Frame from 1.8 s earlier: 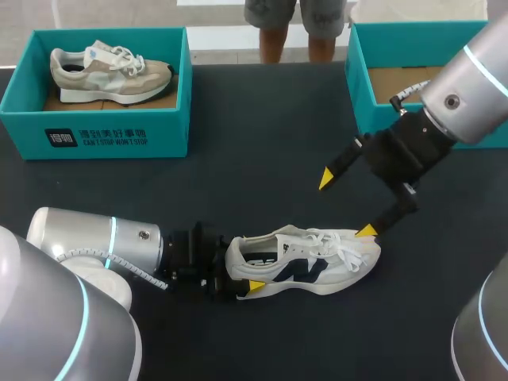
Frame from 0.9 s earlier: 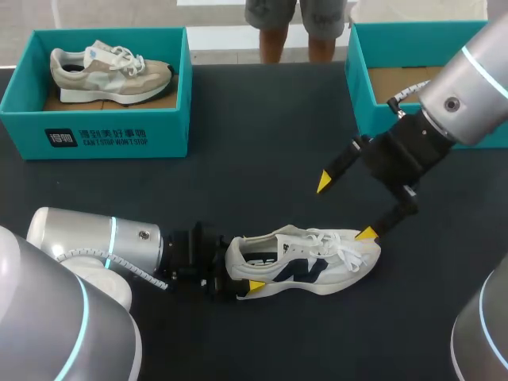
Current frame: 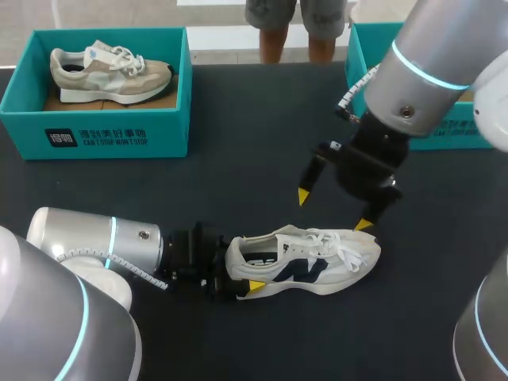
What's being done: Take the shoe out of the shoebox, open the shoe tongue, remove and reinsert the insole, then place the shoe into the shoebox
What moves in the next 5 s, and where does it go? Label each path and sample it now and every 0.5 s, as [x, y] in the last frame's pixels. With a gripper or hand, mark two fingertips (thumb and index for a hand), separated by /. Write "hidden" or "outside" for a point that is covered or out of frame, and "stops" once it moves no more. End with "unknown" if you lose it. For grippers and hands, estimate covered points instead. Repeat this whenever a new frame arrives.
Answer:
robot's right gripper: [350, 229]/[304, 206] [341, 228]/[293, 217] [326, 237]/[280, 232] [313, 242]/[268, 245] [318, 248]/[273, 255] [330, 247]/[286, 254] [331, 238]/[310, 241] [338, 227]/[336, 227] [372, 237]/[371, 237] [389, 258]/[388, 258] [393, 259]/[369, 255]

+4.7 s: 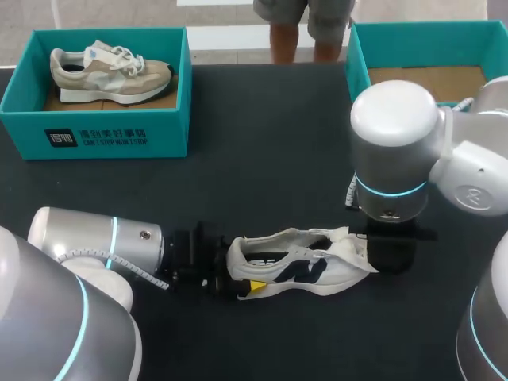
robot's right gripper: [398, 262]/[384, 261] [394, 250]/[357, 241] [402, 238]/[353, 221] [396, 237]/[353, 206] [403, 233]/[361, 200] [405, 225]/[362, 191] [395, 232]/[352, 198] [400, 237]/[357, 202] [397, 234]/[364, 191] [402, 238]/[370, 196] [360, 248]/[351, 204]

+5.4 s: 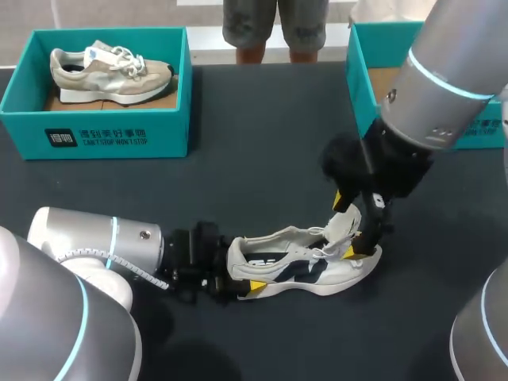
robot's right gripper: [348, 261]/[338, 218] [308, 244]/[299, 222] [289, 229]/[289, 228] [279, 244]/[279, 244] [272, 252]/[272, 252] [275, 249]/[275, 249] [272, 255]/[272, 255] [270, 260]/[269, 255] [274, 269]/[271, 259] [272, 268]/[272, 266] [265, 263]/[265, 263]

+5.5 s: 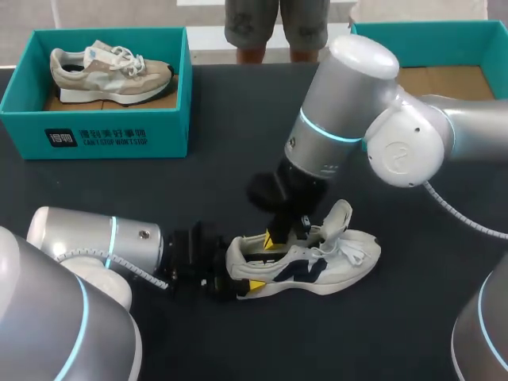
hand on the left: outside outside outside outside outside outside outside outside outside [312, 14]/[307, 21] [326, 25]/[321, 33]
robot's right gripper: [270, 251]/[270, 251] [271, 265]/[267, 255] [274, 273]/[268, 259] [271, 268]/[270, 267] [263, 266]/[263, 266] [260, 252]/[260, 252] [267, 252]/[267, 252] [267, 269]/[259, 253] [275, 281]/[261, 255] [273, 269]/[269, 263] [267, 262]/[266, 261]

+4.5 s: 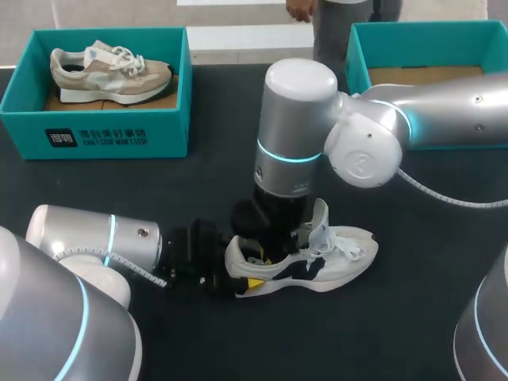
black insole: [299, 260] [299, 260] [299, 260] [298, 259] [299, 260] [299, 260] [299, 260] [299, 260] [299, 257] [299, 254] [299, 249]
hand on the left: [312, 14]/[307, 21] [326, 25]/[321, 33] outside outside [364, 21]/[357, 28] [364, 21]/[356, 29] [366, 18]/[360, 27] [366, 18]/[360, 26] [366, 18]/[359, 26] [366, 18]/[358, 25] [378, 15]/[370, 22]
hand on the right: outside outside outside [478, 17]/[489, 23] [485, 20]/[493, 26] [491, 20]/[498, 26] [494, 20]/[502, 26] [492, 19]/[499, 25] [487, 17]/[493, 24] [482, 16]/[486, 22] outside
robot's right gripper: [273, 269]/[269, 263] [267, 262]/[266, 261] [264, 255]/[264, 255] [268, 265]/[262, 254] [270, 262]/[263, 250] [279, 271]/[271, 255] [283, 275]/[273, 259] [275, 265]/[274, 264] [270, 260]/[270, 260] [269, 249]/[269, 249] [272, 238]/[272, 238]

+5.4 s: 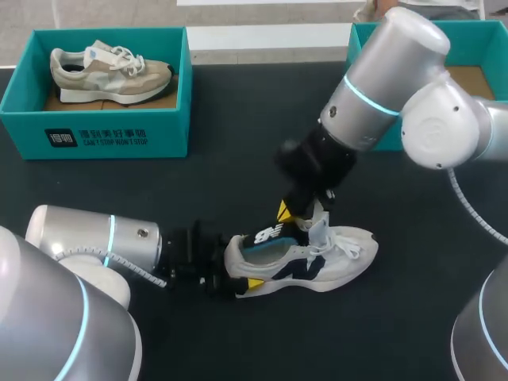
black insole: [298, 243] [295, 241] [282, 240] [282, 240] [282, 240] [282, 240] [282, 240] [283, 238] [272, 228] [249, 189] [247, 174]
hand on the left: [394, 10]/[386, 19] [415, 11]/[405, 21] [424, 13]/[417, 18] [429, 10]/[420, 19] [432, 12]/[422, 19] [434, 13]/[424, 20] stops
hand on the right: outside [434, 11]/[438, 19] [443, 13]/[442, 21] [444, 13]/[444, 21] [446, 13]/[447, 21] [448, 14]/[451, 21] stops
robot's right gripper: [283, 223]/[283, 223] [276, 225]/[276, 225] [261, 224]/[261, 224] [269, 224]/[257, 210] [272, 218]/[248, 209] [279, 230]/[250, 229] [271, 236]/[251, 237] [263, 243]/[260, 243] [246, 220]/[244, 221] [223, 168]/[222, 168] [224, 165]/[223, 165]

